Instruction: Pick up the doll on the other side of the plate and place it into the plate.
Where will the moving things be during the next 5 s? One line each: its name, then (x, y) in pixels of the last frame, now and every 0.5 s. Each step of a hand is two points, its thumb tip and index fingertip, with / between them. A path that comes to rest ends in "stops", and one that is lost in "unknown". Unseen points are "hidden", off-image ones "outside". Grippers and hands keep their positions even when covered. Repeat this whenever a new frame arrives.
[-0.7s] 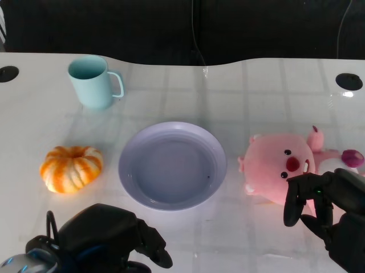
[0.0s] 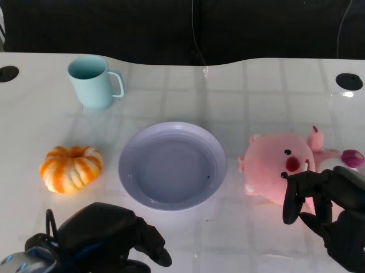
pink plush doll: (299, 169) (299, 169) (299, 169) (299, 169) (299, 167) (293, 166) (284, 166) (281, 157) (255, 141) (203, 140) (188, 145)
left robot hand: (148, 270)/(169, 264) (147, 269)/(168, 264) (146, 269)/(167, 264) (147, 269)/(167, 263) (148, 269)/(169, 263) (148, 270)/(169, 266) (148, 272)/(169, 270) (147, 272)/(169, 272) (153, 272)/(175, 272) (156, 272)/(179, 272) (157, 272)/(180, 272)
right robot hand: (301, 214)/(288, 222) (306, 201)/(297, 179) (310, 188)/(305, 136) (313, 183)/(310, 129) (316, 183)/(313, 144) (309, 181)/(307, 148) (299, 179)/(298, 148) (296, 168)/(295, 138) (278, 150)/(268, 117) (223, 140)/(216, 114) (204, 145)/(193, 110)

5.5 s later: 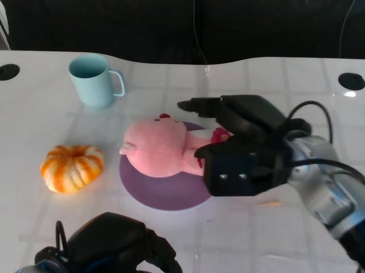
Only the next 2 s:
left robot hand: (157, 272)/(180, 272) (157, 272)/(180, 271) (152, 272)/(173, 269) (146, 272)/(167, 269) (147, 272)/(168, 269)
right robot hand: (196, 154)/(179, 105) (249, 164)/(234, 131) (290, 202)/(270, 193) (297, 216)/(283, 222) (297, 216)/(285, 222)

